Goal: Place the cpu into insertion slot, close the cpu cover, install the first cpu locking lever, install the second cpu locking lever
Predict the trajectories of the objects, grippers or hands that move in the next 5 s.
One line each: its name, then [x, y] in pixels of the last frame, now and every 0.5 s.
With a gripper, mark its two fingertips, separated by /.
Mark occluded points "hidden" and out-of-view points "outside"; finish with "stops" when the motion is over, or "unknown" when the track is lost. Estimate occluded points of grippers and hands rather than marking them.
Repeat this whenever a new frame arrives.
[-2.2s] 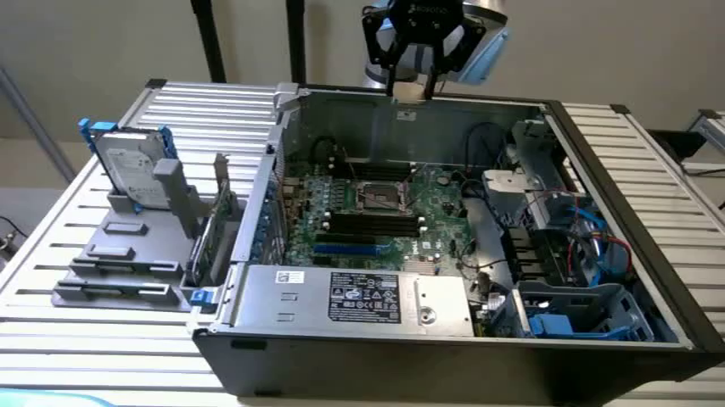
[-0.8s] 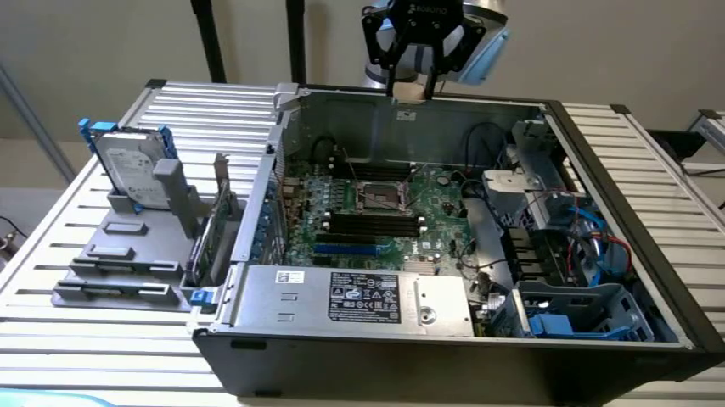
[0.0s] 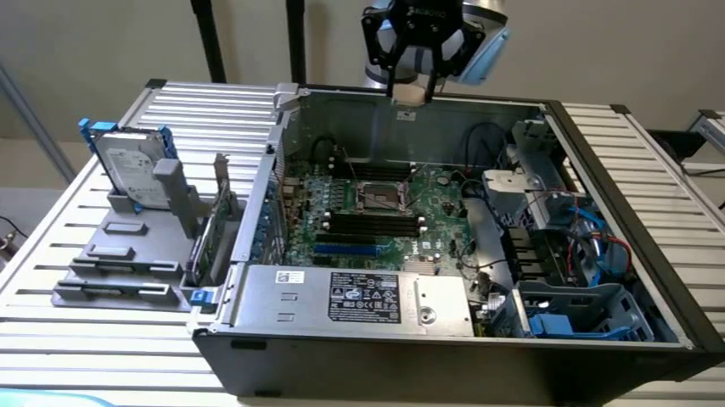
square silver CPU: [409, 95] [408, 98] [408, 102] [407, 105] [407, 109] [407, 113] [406, 117] [405, 121] [404, 125] [404, 129] [403, 134]
gripper: [425, 99]/[392, 93] [425, 101]/[392, 95] [424, 106]/[392, 98] [423, 111]/[393, 102] [423, 116]/[393, 105] [422, 120]/[394, 109] [421, 125]/[395, 112] [420, 130]/[396, 116] [419, 134]/[396, 119] [418, 139]/[397, 123] [416, 143]/[398, 127]

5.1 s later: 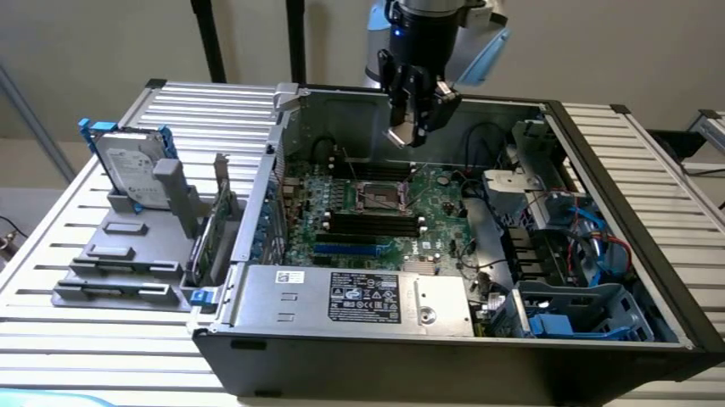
square silver CPU: [403, 135] [402, 138] [401, 140] [400, 142] [400, 144] [399, 145] [399, 147] [395, 150] [391, 155] [389, 158] [388, 162]
gripper: [416, 144]/[398, 127] [414, 148]/[398, 130] [411, 150]/[398, 133] [408, 153]/[397, 134] [406, 154]/[397, 135] [404, 155]/[398, 136] [403, 156]/[399, 138] [401, 160]/[399, 141] [393, 164]/[391, 146] [389, 169]/[387, 150] [388, 173]/[387, 155]

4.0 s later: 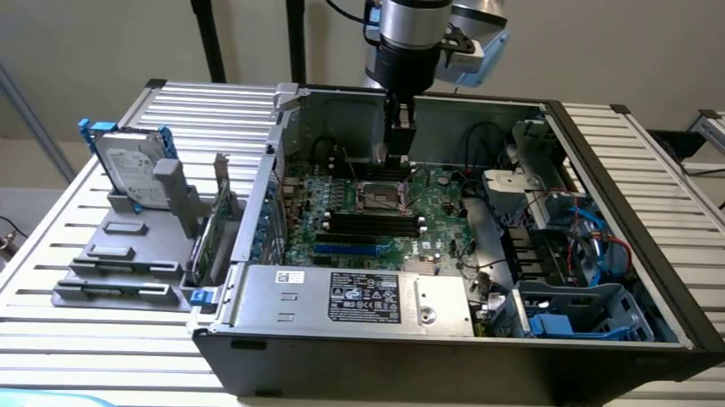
square silver CPU: [391, 155] [389, 158] [388, 162] [386, 166] [385, 169] [384, 174] [383, 178] [383, 182] [383, 186] stops
gripper: [393, 164]/[391, 146] [389, 169]/[387, 150] [388, 173]/[387, 155] [387, 177]/[386, 158] [386, 181]/[385, 162] [386, 185]/[385, 166] [385, 190]/[384, 171] [384, 194]/[383, 175] [384, 198]/[383, 179] [383, 201]/[382, 182] [382, 203]/[382, 185]

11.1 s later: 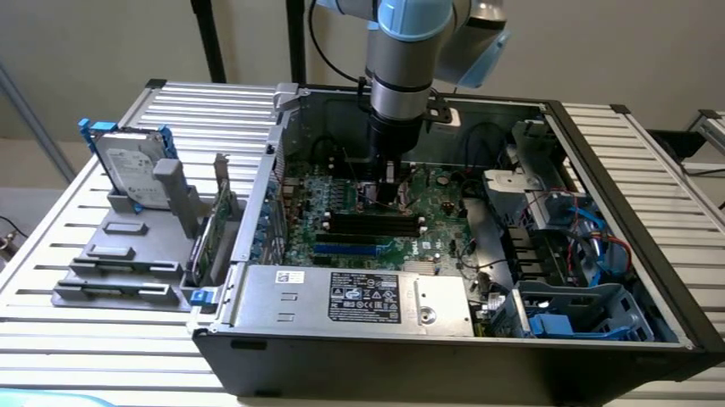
gripper: [381, 208]/[381, 189] [381, 208]/[381, 190] [381, 208]/[381, 190] [381, 209]/[381, 190] [381, 209]/[381, 190] [381, 209]/[381, 188] [382, 205]/[382, 183] [380, 199]/[380, 179] [371, 193]/[372, 182] [360, 188]/[360, 186] [359, 187]/[359, 187]

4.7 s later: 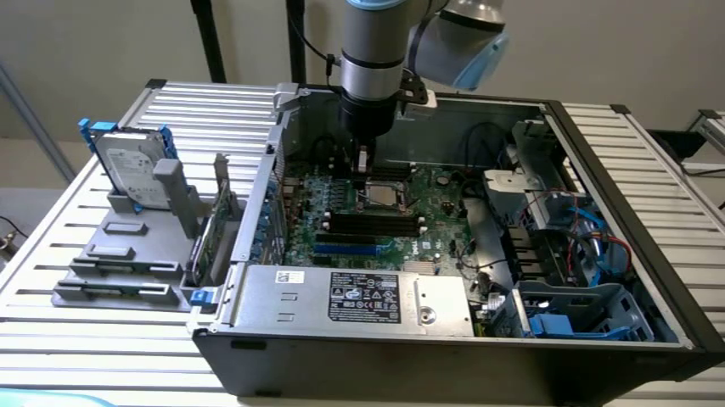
gripper: [359, 187]/[359, 187] [359, 187]/[359, 187] [359, 187]/[359, 187] [359, 187]/[359, 187] [367, 186]/[367, 186] [380, 183]/[380, 183] [395, 178]/[395, 178] [409, 173]/[409, 173] [424, 170]/[424, 170] [438, 170]/[438, 170] [446, 173]/[446, 172]

